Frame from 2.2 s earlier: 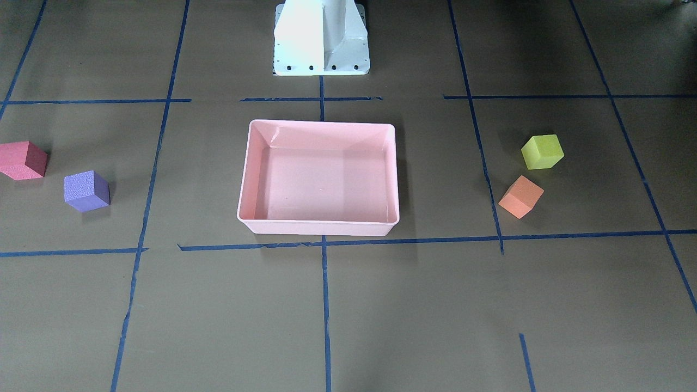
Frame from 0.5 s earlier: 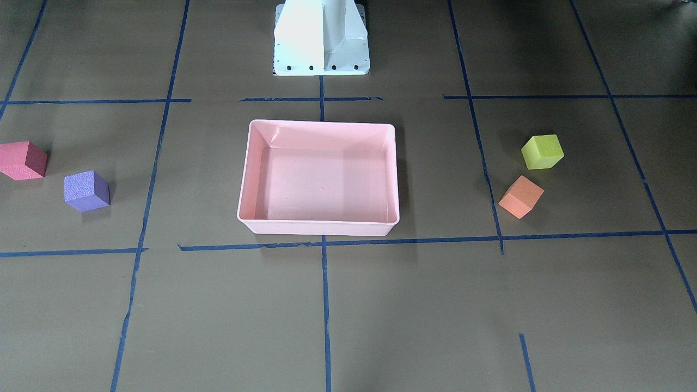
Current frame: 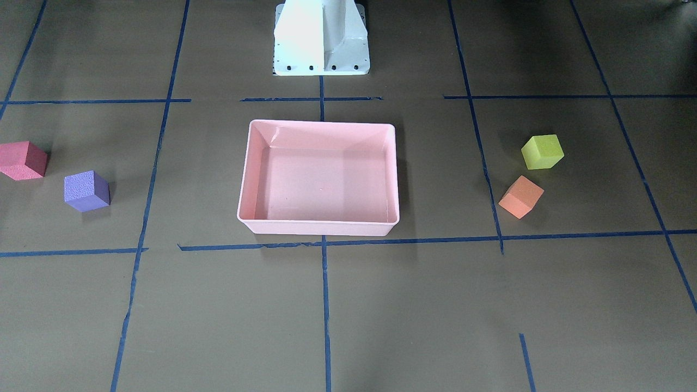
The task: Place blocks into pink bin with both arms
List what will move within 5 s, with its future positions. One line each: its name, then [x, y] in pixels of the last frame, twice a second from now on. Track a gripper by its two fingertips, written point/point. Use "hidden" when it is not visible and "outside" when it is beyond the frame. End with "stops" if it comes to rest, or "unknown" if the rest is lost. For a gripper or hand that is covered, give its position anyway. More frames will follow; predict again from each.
red block: [22, 160] [22, 160] [22, 160] [24, 158] [29, 155] [34, 152] [75, 145] [157, 134] [224, 134] [269, 150] [287, 161]
yellow block: [542, 151] [542, 151] [542, 151] [542, 151] [542, 151] [542, 151] [542, 151] [542, 151] [542, 151] [542, 151] [513, 146]
robot's left gripper: outside outside outside outside outside outside/[693, 96] [683, 122]/[648, 115] [608, 137]/[575, 137] [562, 147]/[530, 151] [558, 149]/[526, 154] [550, 152]/[527, 156]
robot's right gripper: outside [6, 122]/outside [22, 140]/outside [28, 146]/outside [38, 151]/outside [43, 154]/[14, 160] [72, 127]/[46, 133] [172, 117]/[148, 121] [262, 135]/[238, 136] [300, 154]/[277, 153] [310, 159]/[277, 156]

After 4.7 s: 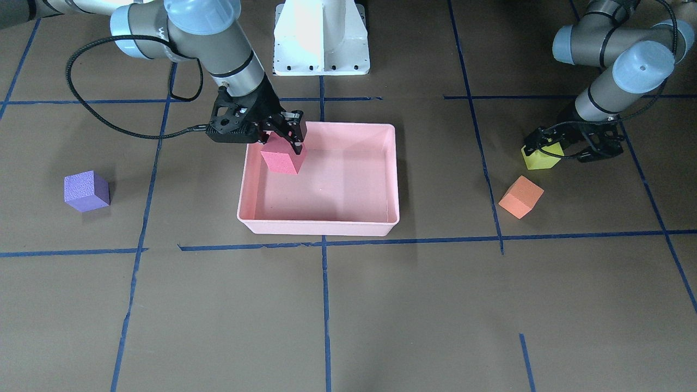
red block: [283, 155] [289, 163] [294, 172] [298, 179] stops
purple block: [86, 191] [86, 191] [86, 191] [86, 191] [86, 191] [86, 191] [86, 191] [85, 191] [102, 181] [145, 157] [187, 146]
yellow block: [542, 151] [500, 144] [457, 136] [416, 134] [381, 148] [352, 160] [355, 164] stops
robot's left gripper: [558, 149]/[526, 154] [546, 153]/[527, 156] [511, 144]/[491, 145] [414, 124]/[393, 126] [359, 135]/[341, 138] [362, 156]/[343, 160] [368, 152]/[332, 159] [363, 145]/[326, 150] [373, 137]/[335, 140] [418, 136]/[379, 137] [458, 144]/[419, 144]
robot's right gripper: [304, 157]/[280, 155] [312, 156]/[275, 154] [265, 148]/[228, 145] [168, 161]/[127, 159] [111, 176]/[66, 177] [103, 195]/[60, 201] [102, 195]/[61, 204] [100, 190]/[61, 201] [104, 187]/[75, 196] [147, 157]/[121, 166] [249, 127]/[221, 133]

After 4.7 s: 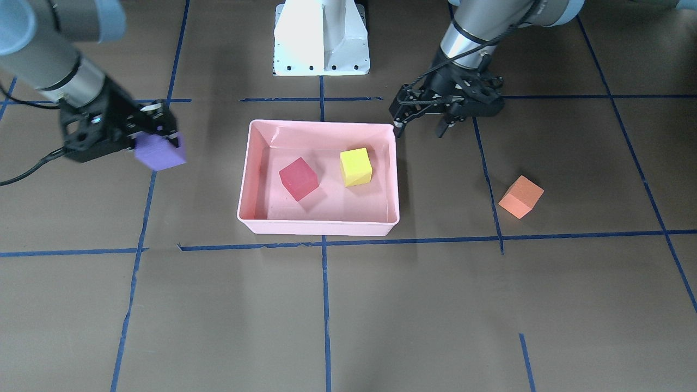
purple block: [159, 149] [200, 144] [241, 140] [272, 138] [274, 145] [274, 151] stops
orange block: [521, 197] [521, 197] [521, 197] [521, 197] [521, 197] [521, 197] [521, 197] [511, 194] [500, 191] [462, 182] [381, 166]
robot's left gripper: [433, 137]/[394, 137] [464, 146]/[425, 146] [485, 160]/[444, 159] [513, 177]/[471, 176] [530, 188]/[493, 196] [536, 183]/[509, 203] [539, 185]/[515, 206] [540, 188]/[518, 208] [524, 192]/[510, 204] [458, 174]/[444, 184] [395, 167]/[379, 176]
robot's right gripper: [176, 146]/[149, 155] [269, 126]/[241, 130] [284, 131]/[259, 133] [287, 137]/[262, 138] [294, 131]/[253, 134] [264, 117]/[221, 120] [253, 109]/[210, 113] [240, 101]/[196, 105] [221, 95]/[176, 97] [207, 89]/[163, 91] [195, 90]/[152, 90]

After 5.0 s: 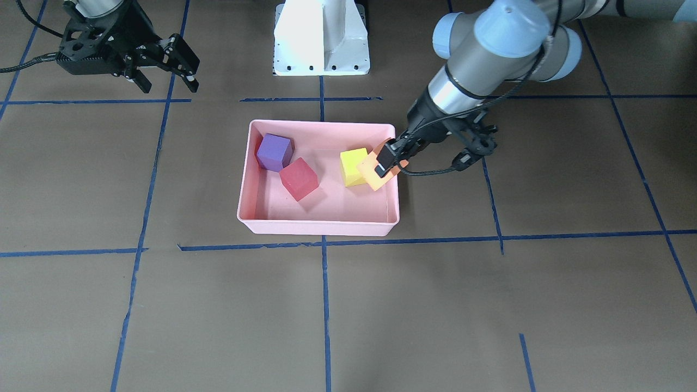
orange block: [381, 166] [369, 180] [356, 195] [355, 198] stops
robot's left gripper: [395, 167]/[379, 176] [367, 188]/[350, 197] [367, 195]/[350, 204] [373, 190]/[345, 201] [387, 172]/[354, 180] [452, 149]/[417, 149] [553, 133]/[517, 125] [675, 124]/[635, 111] outside/[687, 120] outside outside
robot's right gripper: [195, 90]/[152, 90] [190, 90]/[147, 90] [190, 90]/[146, 90] [190, 92]/[146, 91] [181, 97]/[138, 94] [150, 99]/[106, 95] [110, 93]/[63, 92] [35, 81]/outside outside outside outside

